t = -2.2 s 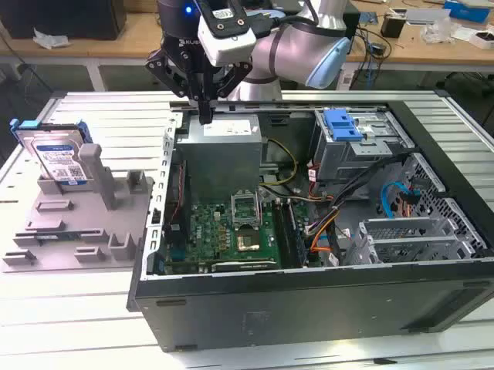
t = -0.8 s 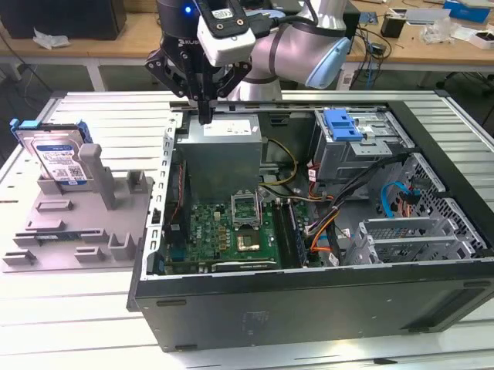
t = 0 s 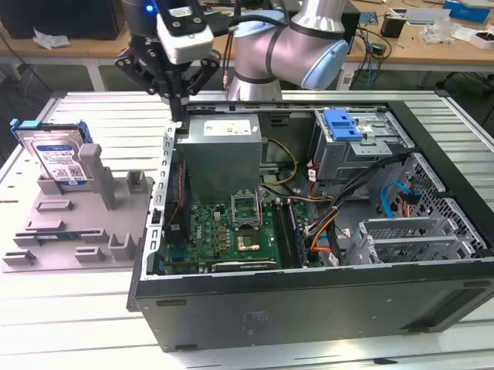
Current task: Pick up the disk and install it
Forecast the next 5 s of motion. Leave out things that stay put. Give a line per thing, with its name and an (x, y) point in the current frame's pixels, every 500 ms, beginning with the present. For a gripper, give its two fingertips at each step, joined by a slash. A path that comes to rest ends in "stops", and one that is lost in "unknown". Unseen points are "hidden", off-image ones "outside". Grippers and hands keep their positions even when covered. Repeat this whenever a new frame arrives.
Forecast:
gripper: (181, 117)/(181, 116) (164, 115)/(163, 115) (151, 114)/(151, 114) (137, 113)/(137, 113) (126, 111)/(126, 111) (116, 110)/(116, 110) (103, 108)/(102, 108) (90, 107)/(90, 107) (79, 105)/(78, 105) (67, 104)/(67, 104) (50, 101)/(50, 101)

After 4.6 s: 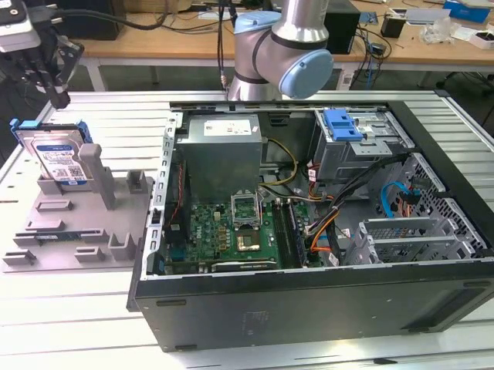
gripper: (64, 103)/(63, 103) (47, 101)/(47, 101) (38, 99)/(38, 99) (38, 100)/(38, 100) (38, 100)/(38, 100) (38, 100)/(38, 100) (37, 100)/(36, 100) (35, 100)/(34, 100) (38, 100)/(28, 101) (45, 99)/(17, 102) (46, 98)/(13, 102)

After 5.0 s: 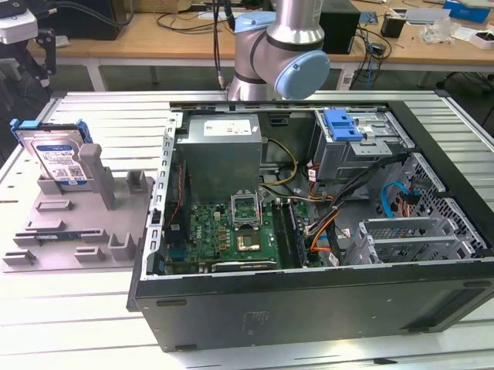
gripper: (46, 98)/(13, 102) (46, 98)/(13, 102) (45, 97)/(12, 104) (44, 97)/(12, 105) (43, 96)/(12, 106) (42, 96)/(13, 107) (40, 96)/(14, 109) (39, 96)/(16, 110) stops

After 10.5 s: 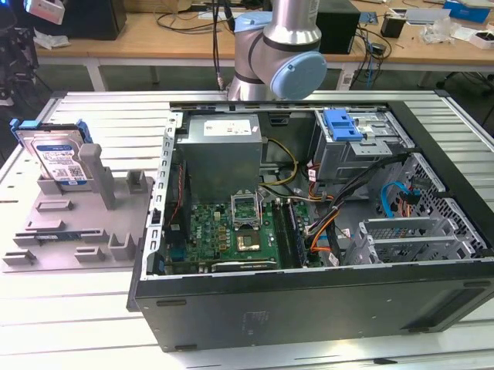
gripper: (34, 100)/(20, 114) (35, 101)/(21, 116) (35, 104)/(21, 119) (35, 107)/(21, 122) (37, 109)/(24, 124) (38, 111)/(25, 125) (40, 113)/(27, 128) (40, 115)/(27, 130) (41, 117)/(28, 132) (42, 119)/(30, 134) (44, 121)/(31, 136)

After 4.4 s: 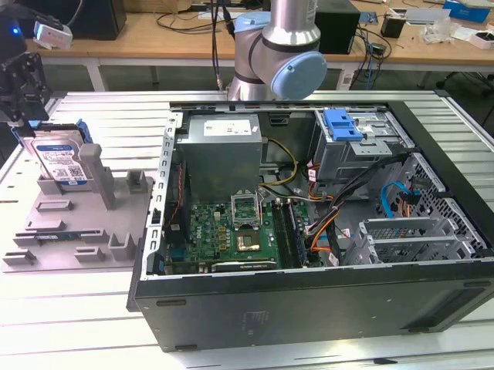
gripper: (42, 119)/(29, 134) (43, 120)/(31, 136) (44, 121)/(31, 136) (44, 121)/(32, 137) (44, 122)/(32, 137) (43, 122)/(31, 138) (43, 123)/(31, 138) (42, 125)/(33, 138) (43, 127)/(33, 139) stops

